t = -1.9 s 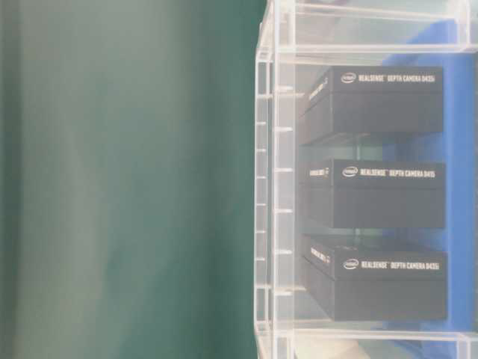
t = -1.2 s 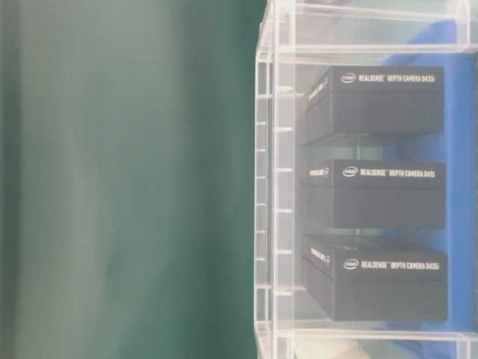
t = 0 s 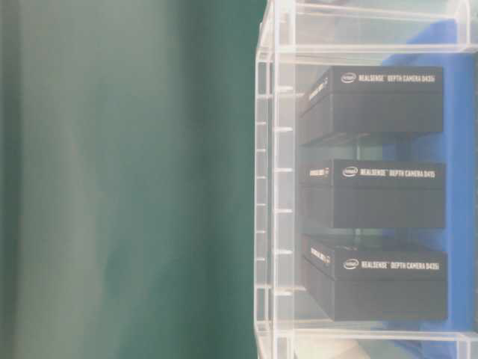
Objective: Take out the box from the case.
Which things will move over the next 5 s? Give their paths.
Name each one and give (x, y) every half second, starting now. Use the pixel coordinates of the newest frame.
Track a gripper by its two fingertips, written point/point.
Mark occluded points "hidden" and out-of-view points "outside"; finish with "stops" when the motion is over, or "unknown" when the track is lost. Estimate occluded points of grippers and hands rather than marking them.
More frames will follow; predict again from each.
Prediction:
robot's right gripper: outside outside outside outside outside outside outside outside outside outside (210, 14)/outside

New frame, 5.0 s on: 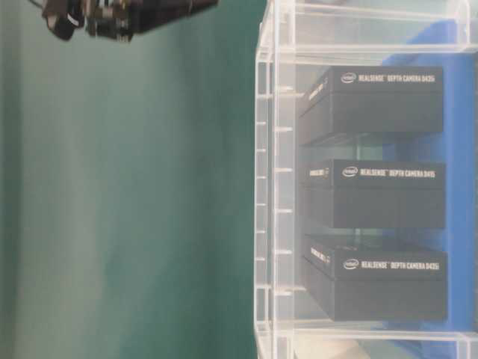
robot's right gripper: (210, 15)/outside (202, 106)/(212, 28) (210, 169)/(223, 88) (217, 220)/(232, 138) (218, 239)/(234, 156) (220, 239)/(236, 157) (226, 240)/(241, 158) (252, 239)/(264, 156) (282, 241)/(293, 159) (302, 237)/(312, 156) (324, 237)/(333, 156)

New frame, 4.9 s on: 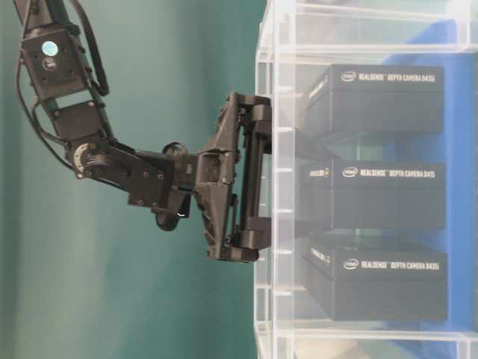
black RealSense D415 box: (373, 194) (372, 194) (345, 192) (318, 191) (291, 190) (255, 186) (218, 182) (190, 179) (190, 178) (190, 177) (168, 173)
robot's right gripper: (321, 236)/(331, 156) (331, 236)/(339, 157) (330, 230)/(337, 169) (309, 225)/(314, 165) (252, 224)/(257, 163) (190, 213)/(198, 153) (151, 211)/(160, 151) (149, 211)/(158, 151) (149, 211)/(158, 151) (148, 209)/(157, 150) (122, 206)/(131, 143)

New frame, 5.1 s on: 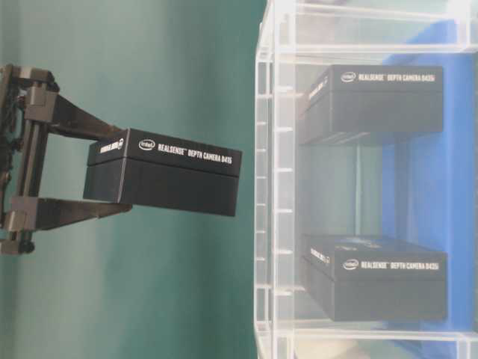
black RealSense D415 box: (162, 172) (152, 171) (137, 167) (125, 154) (176, 151) (335, 144) (396, 145) (429, 156) (431, 157) (450, 174) (450, 174)
robot's right gripper: (119, 208)/(128, 144) (102, 213)/(112, 138) (72, 219)/(86, 125) (39, 216)/(60, 100) (79, 222)/(95, 106) (250, 235)/(260, 117) (378, 227)/(386, 111) (447, 231)/(460, 115) (450, 232)/(463, 116) (449, 253)/(467, 91) (446, 252)/(464, 94)

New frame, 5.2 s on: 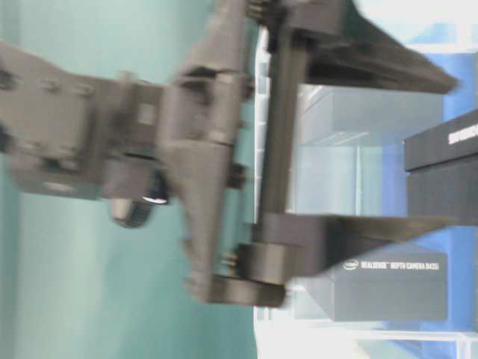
robot's right gripper: (415, 239)/(431, 81) (254, 263)/(280, 104) (205, 270)/(233, 116) (164, 132)/outside outside outside outside outside outside stops

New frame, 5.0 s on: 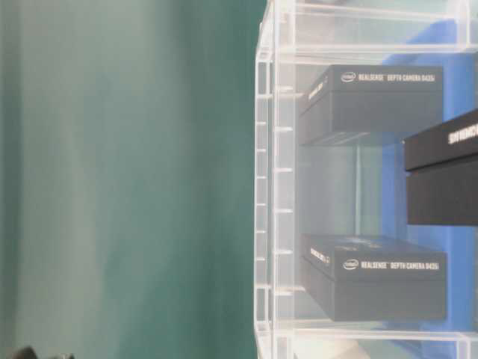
robot's left gripper: outside outside/(171, 315) (185, 324)/(175, 243) (193, 311)/(185, 231) (193, 312)/(184, 230) (193, 311)/(184, 229) (193, 311)/(184, 229) (201, 313)/(193, 232) (244, 313)/(239, 231) (281, 316)/(280, 235) (319, 314)/(318, 233)

